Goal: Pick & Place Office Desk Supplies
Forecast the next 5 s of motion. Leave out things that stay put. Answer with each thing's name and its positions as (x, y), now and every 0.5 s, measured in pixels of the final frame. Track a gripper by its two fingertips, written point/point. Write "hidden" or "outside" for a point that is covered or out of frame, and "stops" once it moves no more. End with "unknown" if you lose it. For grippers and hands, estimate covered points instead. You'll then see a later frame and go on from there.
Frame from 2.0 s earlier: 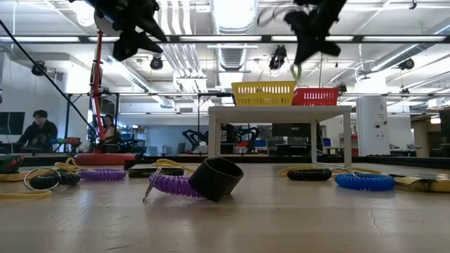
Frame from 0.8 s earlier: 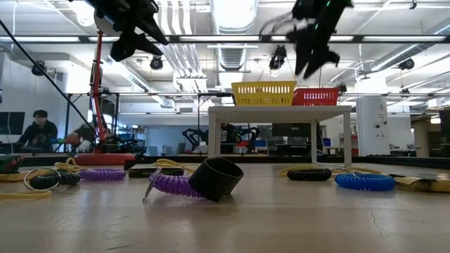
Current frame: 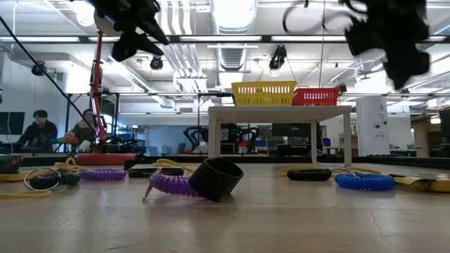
thin rubber band: hidden hidden hidden hidden (401, 142) (322, 85) (244, 28) (229, 17) (226, 25) (220, 27) (248, 41)
robot's left gripper: (163, 55)/(168, 45) (168, 60)/(172, 50) (168, 60)/(172, 50) (168, 60)/(172, 50) (170, 60)/(173, 50) (226, 16)/(227, 4) (237, 6)/outside (231, 11)/outside (232, 4)/(232, 4) (226, 15)/(226, 15) (262, 23)/(262, 23)
robot's right gripper: (398, 79)/(402, 92) (449, 150)/outside outside/(449, 170) outside (391, 127)/(390, 127) (282, 35)/(282, 35) (232, 3)/(232, 3) outside outside (286, 15)/(288, 20) (329, 31)/(332, 34)

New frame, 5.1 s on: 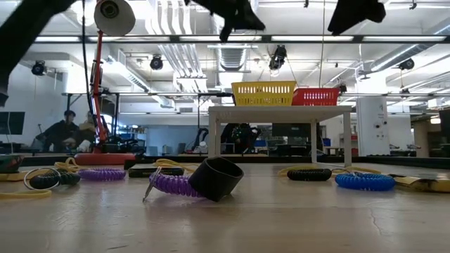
thin rubber band: (253, 44) (258, 77) hidden hidden hidden hidden hidden hidden hidden hidden hidden
flat yellow and green box: (432, 183) (432, 183) (432, 183) (432, 183) (432, 183) (432, 183) (427, 183) (393, 180) (378, 179) (372, 178) (367, 176)
blue coil keychain: (365, 182) (365, 182) (365, 182) (365, 182) (365, 182) (365, 182) (357, 182) (305, 180) (297, 180) (290, 180) (284, 180)
black coil keychain: (309, 174) (309, 174) (309, 174) (309, 174) (309, 174) (309, 174) (307, 174) (292, 174) (281, 174) stops
yellow rubber band: (301, 171) (301, 171) (301, 171) (301, 171) (301, 171) (301, 171) (300, 171) (293, 170) (285, 169) stops
yellow rubber band: (356, 171) (356, 171) (356, 171) (356, 171) (356, 171) (356, 171) (351, 171) (319, 171) (309, 171) (306, 171) (304, 171)
robot's left gripper: (263, 31)/(263, 31) (258, 73)/(258, 73) (240, 81)/(245, 77) (222, 37)/(227, 31) (186, 42)/(188, 37) (160, 80)/(161, 73) (163, 77)/(165, 66) (173, 67)/(180, 52) (237, 87)/(243, 75) (321, 137)/(321, 136) (320, 174)/(320, 174)
robot's right gripper: (329, 32)/(332, 35) (337, 32)/(339, 36) (329, 35)/(331, 39) (305, 24)/(310, 35) (321, 60)/(326, 74) (397, 93)/(391, 112) outside (358, 137)/(345, 147) (356, 114)/(351, 132) (400, 141)/(409, 168) (391, 156)/(405, 183)

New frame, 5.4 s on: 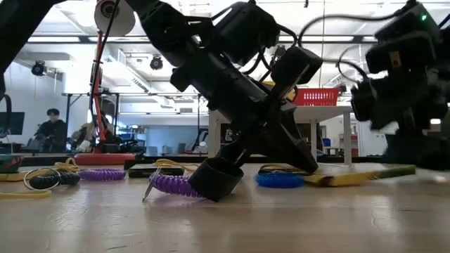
flat yellow and green box: (363, 175) (356, 180) (348, 179) (346, 179) (341, 180) (331, 161) (326, 145) (344, 165) (386, 185) (396, 188) (396, 188)
blue coil keychain: (279, 180) (271, 180) (260, 179) (253, 178) (246, 178) stops
yellow rubber band: (302, 171) (298, 171) (297, 171) (296, 171) (295, 171) (295, 165) (294, 163) (319, 173) (329, 178) stops
robot's left gripper: (305, 189)/(306, 189) (303, 173)/(303, 172) (282, 177)/(283, 176) (277, 181)/(277, 181) (284, 183)/(284, 182) (287, 185)/(287, 185) (311, 160)/(311, 160) (330, 120)/(330, 119) (265, 96)/(266, 96) (243, 66)/(243, 66) (204, 70)/(205, 69)
robot's right gripper: (373, 133)/(383, 163) (364, 120)/(378, 148) (369, 144)/(385, 167) (357, 163)/(375, 187) (358, 161)/(375, 187) (344, 112)/(361, 145) (327, 88)/(340, 121) (299, 64)/(309, 99) (310, 55)/(313, 89) (386, 119)/(350, 144) (369, 173)/(340, 185)

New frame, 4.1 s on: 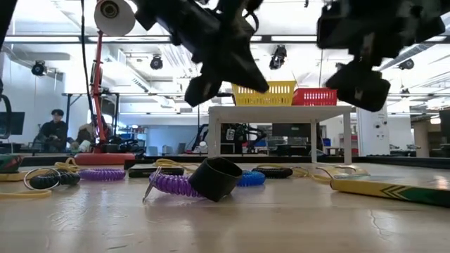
flat yellow and green box: (396, 188) (396, 188) (396, 183) (383, 138) (325, 42) (295, 5) (290, 1) hidden (275, 5) (271, 58) (261, 82)
robot's left gripper: (267, 87)/(267, 87) (223, 66)/(223, 66) (204, 74)/(204, 73) (223, 50)/(224, 50) outside (274, 7)/outside outside outside (271, 3)/(273, 0) (268, 53)/(270, 52) (257, 77)/(259, 77)
robot's right gripper: (332, 49)/(329, 86) (368, 145)/(335, 163) (366, 172)/(345, 180) (350, 90)/(350, 90) (325, 1)/(325, 1) outside outside outside outside outside outside

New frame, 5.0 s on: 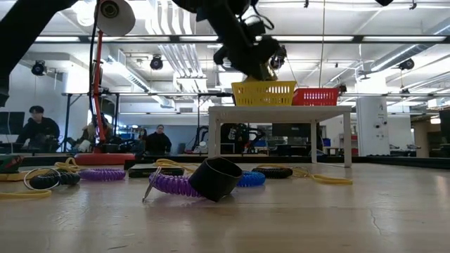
black coil keychain: (272, 173) (272, 173) (272, 173) (272, 173) (272, 173) (272, 173) (271, 173) (263, 155) (249, 109) (265, 50) (296, 74)
robot's left gripper: (257, 77)/(259, 77) (255, 77)/(259, 78) (261, 78)/(268, 77) (266, 73)/(279, 67) (249, 20)/(262, 8) (201, 52)/(212, 45) (174, 92)/(186, 82) (159, 88)/(167, 77) (162, 76)/(166, 68) (162, 73)/(165, 64) (160, 74)/(166, 63)
robot's right gripper: outside outside outside outside outside (328, 63)/(327, 71) (299, 141)/(289, 145) (274, 184)/(271, 184) (255, 90)/(255, 90) (258, 16)/(258, 16) (301, 70)/(301, 71)

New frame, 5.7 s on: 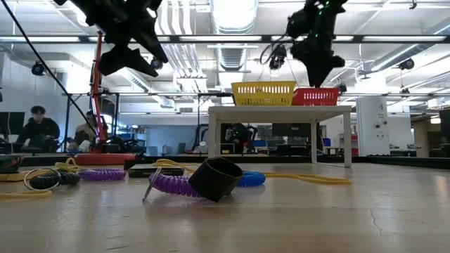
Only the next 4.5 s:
small black clip: (136, 164) (136, 164) (136, 164) (141, 161) (159, 139) (222, 78) (251, 78) (251, 87) hidden hidden
robot's left gripper: (158, 75)/(167, 62) (140, 90)/(152, 79) (142, 133)/(146, 127) (131, 166)/(131, 167) (156, 142)/(156, 142) (231, 60)/(231, 60) (250, 85)/(251, 84) (245, 87)/(253, 80) (233, 53)/(240, 43) (183, 24)/(187, 14)
robot's right gripper: (311, 86)/(315, 87) (298, 35)/(303, 41) (310, 33)/(314, 42) (305, 19)/(309, 31) (303, 24)/(306, 36) (300, 23)/(304, 34) outside/(297, 12) outside/(297, 11) (276, 19)/(281, 31) (237, 43)/(241, 56)

